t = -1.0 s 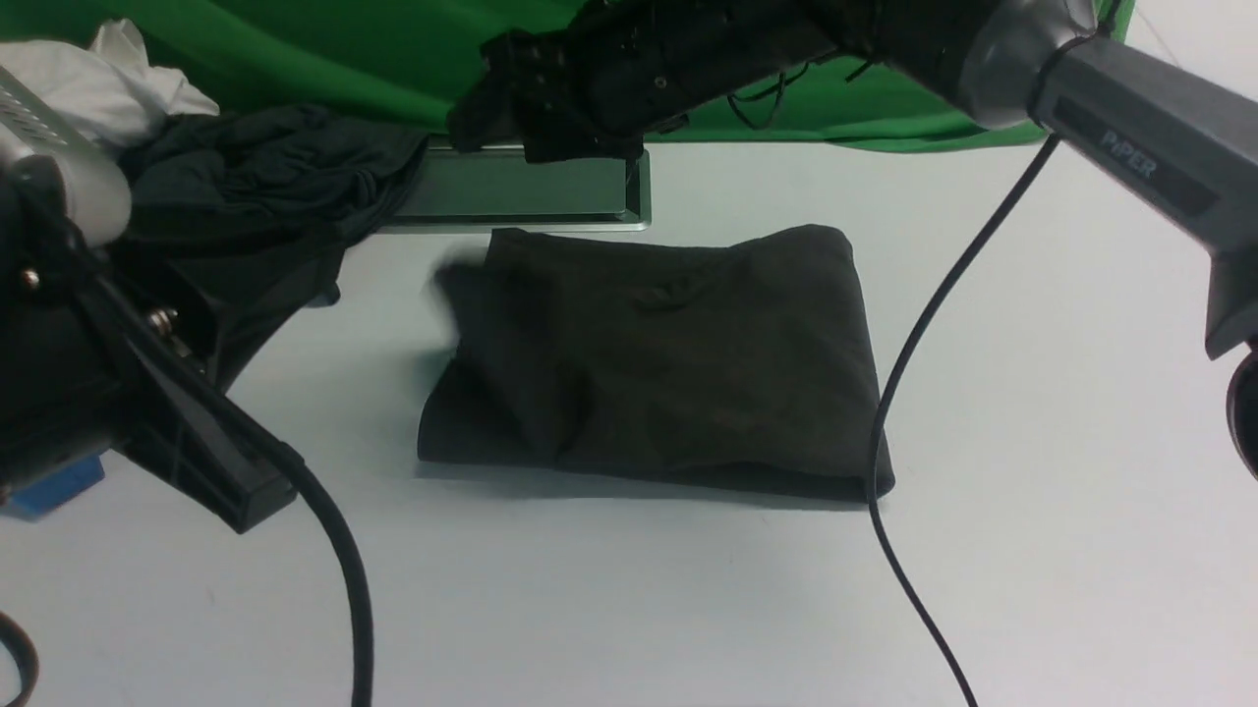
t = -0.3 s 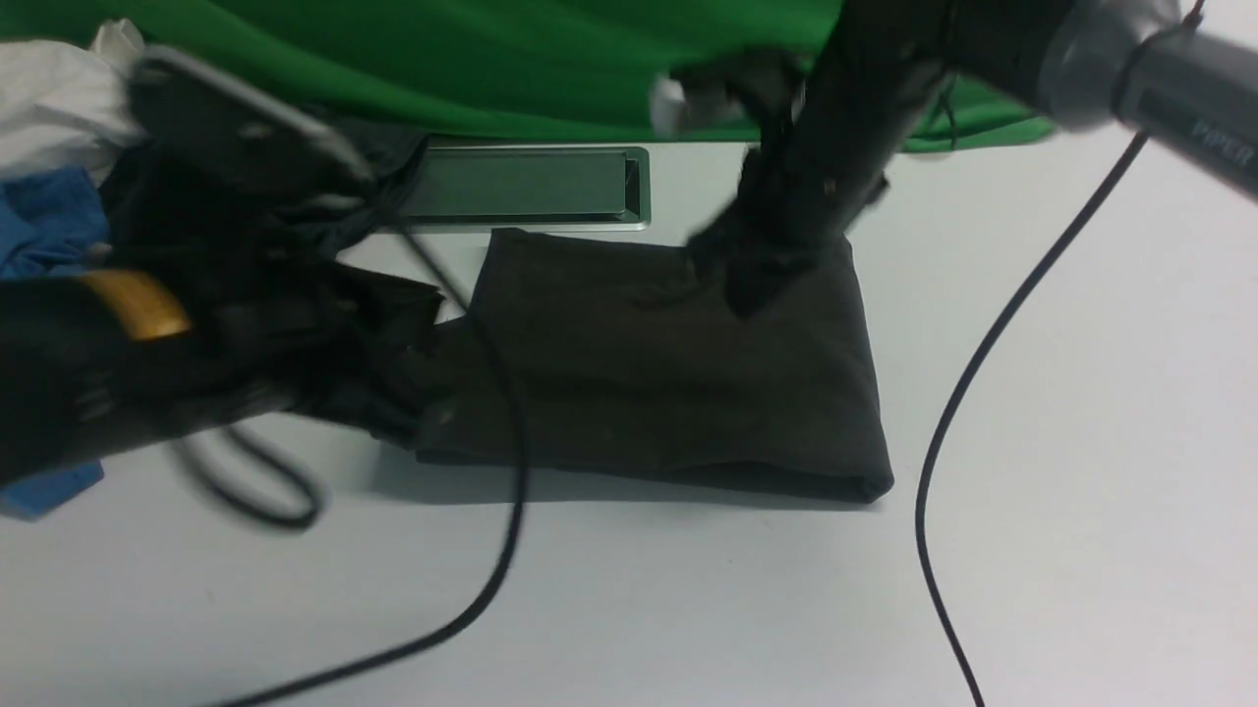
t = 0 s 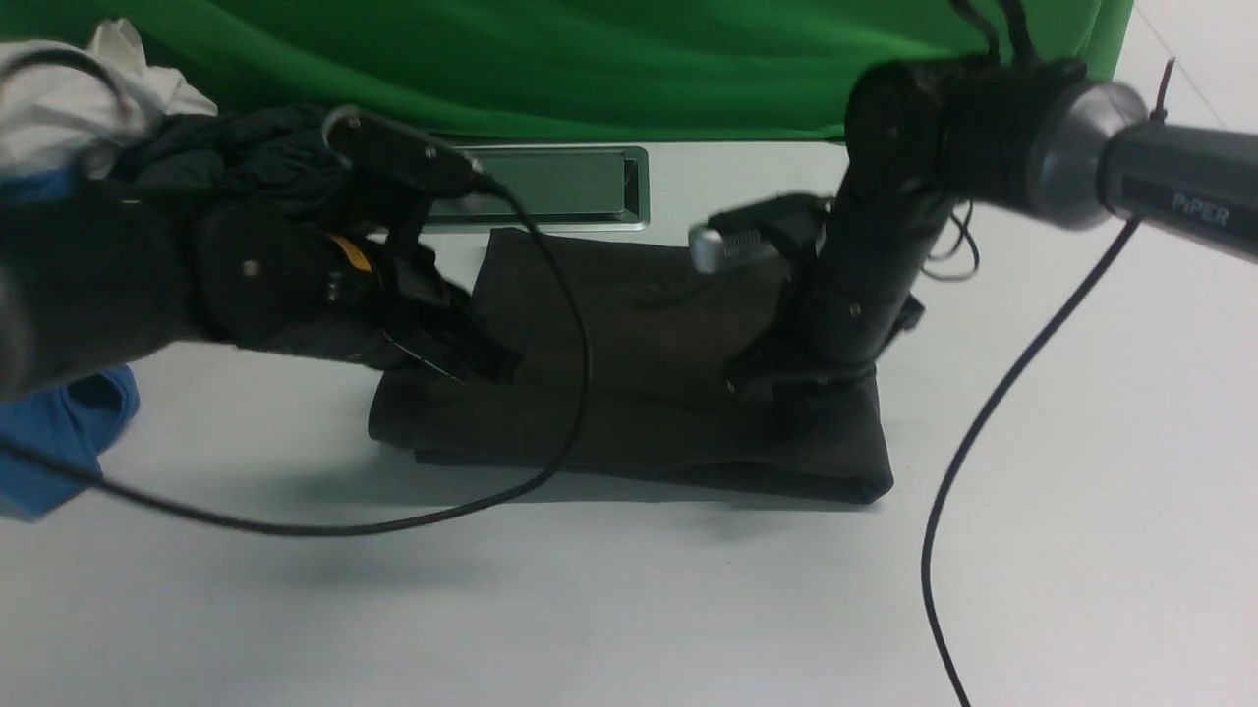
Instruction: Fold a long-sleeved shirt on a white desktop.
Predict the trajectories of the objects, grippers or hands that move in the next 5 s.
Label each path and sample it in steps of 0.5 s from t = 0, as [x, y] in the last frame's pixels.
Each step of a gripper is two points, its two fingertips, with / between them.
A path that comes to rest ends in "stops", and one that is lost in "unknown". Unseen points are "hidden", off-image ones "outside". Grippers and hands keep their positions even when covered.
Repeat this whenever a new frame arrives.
robot's left gripper: [469, 330]/[472, 331] [434, 404]/[436, 405] [351, 121]/[355, 122] [217, 312]/[221, 314] [47, 359]/[52, 361] [80, 421]/[85, 423] stops
robot's right gripper: [784, 423]/[788, 422] [814, 473]/[818, 472] [871, 283]/[880, 282] [813, 247]/[822, 246] [985, 172]/[988, 171] [1220, 442]/[1224, 441] outside outside outside outside outside

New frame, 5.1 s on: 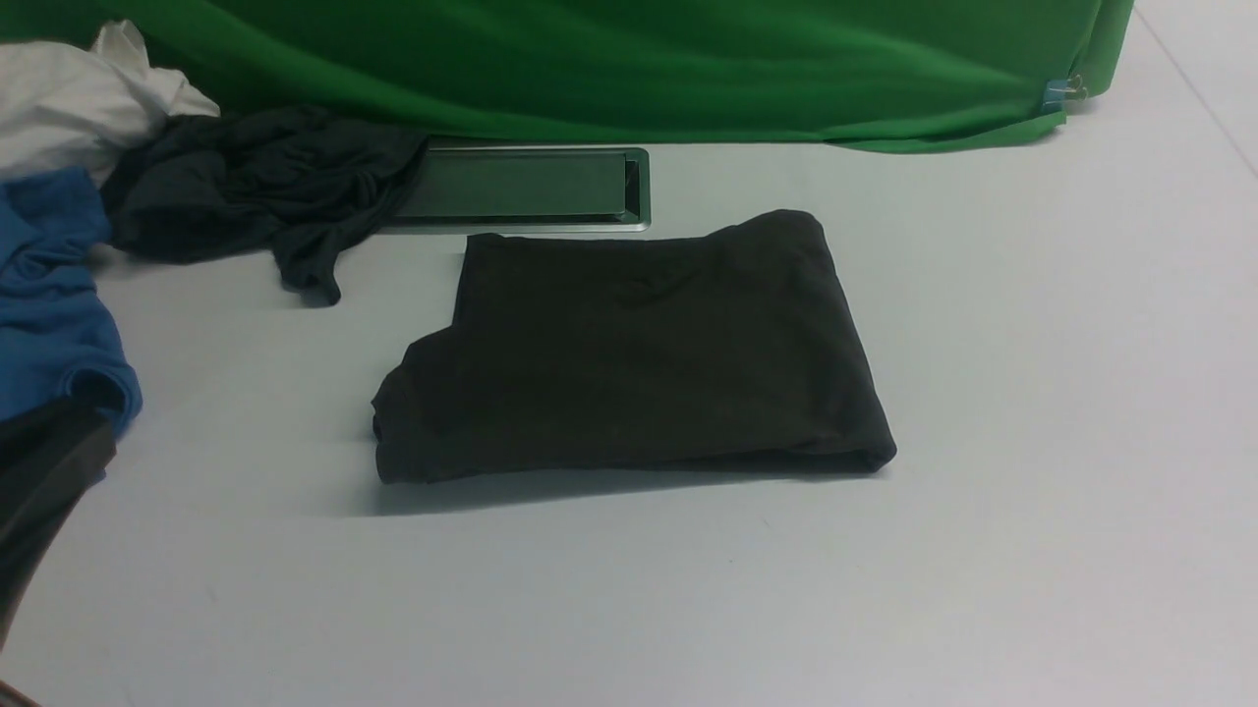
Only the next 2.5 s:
robot's left gripper: [78, 425]/[83, 428] outside [75, 595]/[79, 595] stops

